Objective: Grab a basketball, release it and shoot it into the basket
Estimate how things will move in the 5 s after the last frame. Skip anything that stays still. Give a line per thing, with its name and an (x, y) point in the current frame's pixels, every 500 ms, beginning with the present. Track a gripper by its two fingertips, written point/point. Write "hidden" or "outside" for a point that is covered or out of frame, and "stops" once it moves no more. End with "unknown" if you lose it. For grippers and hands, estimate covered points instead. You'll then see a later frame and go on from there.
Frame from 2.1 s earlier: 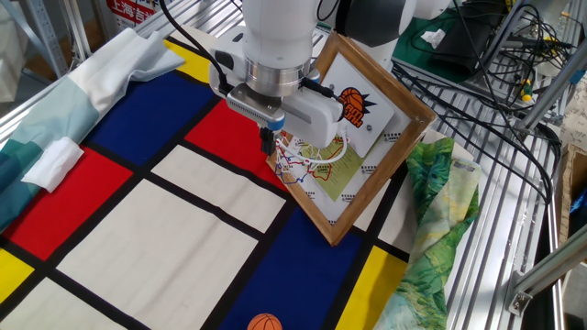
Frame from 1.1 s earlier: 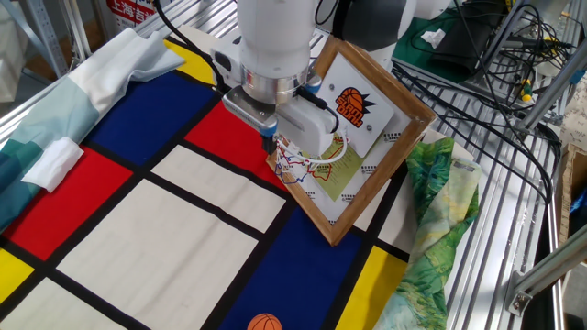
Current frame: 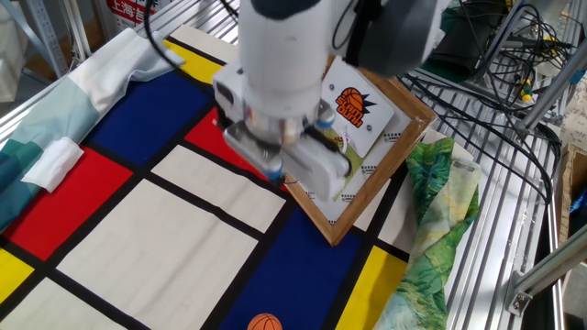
gripper: (276, 186)/(276, 186) (273, 210)/(273, 210) (273, 214)/(273, 214) (275, 215)/(275, 215) (275, 217)/(275, 217) (276, 221)/(276, 221) (276, 221)/(276, 221) (276, 221)/(276, 221) (264, 224)/(299, 263) (265, 248)/(299, 287) (263, 271)/(295, 310)

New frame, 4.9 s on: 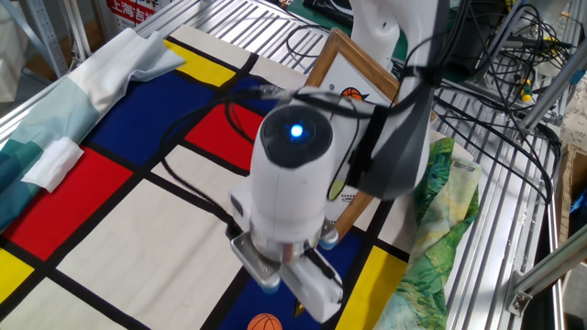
gripper: (264, 268)/(296, 307) (261, 277)/(293, 316) (258, 285)/(289, 324) (255, 288)/(286, 327) (256, 287)/(286, 328) (259, 288)/(287, 328) (261, 300)/outside (257, 309)/outside (255, 319)/outside (251, 322)/outside (251, 321)/outside

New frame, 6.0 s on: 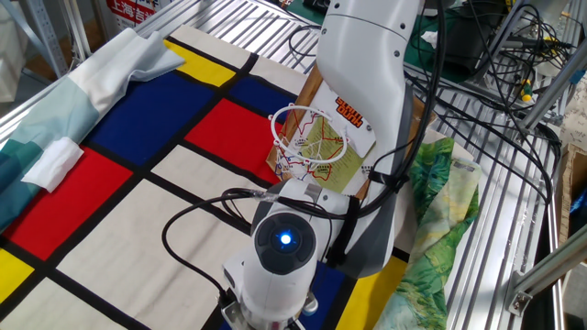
small orange basketball: hidden hidden hidden (268, 293) (267, 282) (267, 271) (267, 262) (267, 262) (268, 256) (269, 245) (270, 205)
gripper: (251, 321)/outside (256, 327)/outside (255, 308)/(271, 328) (251, 282)/(268, 303) (251, 267)/(268, 288) (256, 254)/(273, 275) (256, 253)/(272, 274) (256, 253)/(272, 275) (255, 254)/(271, 276) (257, 244)/(273, 265) (261, 201)/(278, 223)

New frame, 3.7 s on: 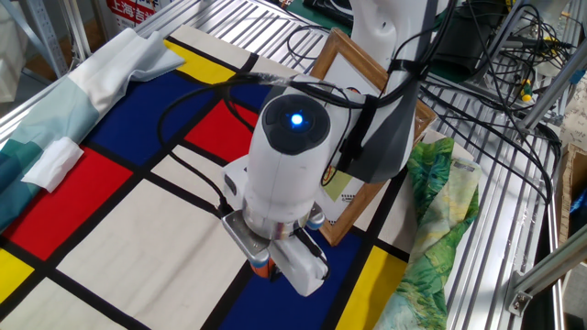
small orange basketball: (267, 262) (268, 251) (269, 229) (270, 190) (271, 162) (273, 153) (273, 152) (277, 141) (293, 109) (305, 93) (315, 100)
gripper: (255, 254)/(272, 275) (255, 254)/(271, 275) (258, 238)/(274, 260) (260, 194)/(277, 215) (261, 152)/(279, 172) (262, 148)/(279, 168) (261, 149)/(278, 169) (262, 142)/(279, 163) (278, 110)/(295, 129) (288, 92)/(305, 109) (300, 96)/(317, 112)

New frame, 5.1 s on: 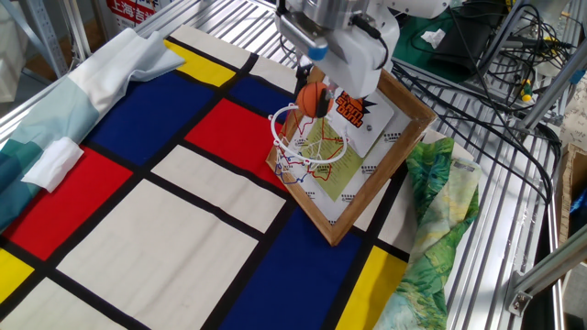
small orange basketball: (315, 100) (308, 118) (278, 174) (260, 207) hidden hidden hidden hidden hidden hidden hidden
gripper: (301, 99)/(318, 115) (300, 107)/(317, 123) (300, 108)/(316, 124) (300, 108)/(316, 124) (293, 101)/(320, 132) (293, 98)/(321, 131) (297, 98)/(322, 132) (296, 98)/(322, 132) (301, 96)/(326, 130) (302, 95)/(327, 129) (306, 93)/(331, 127)

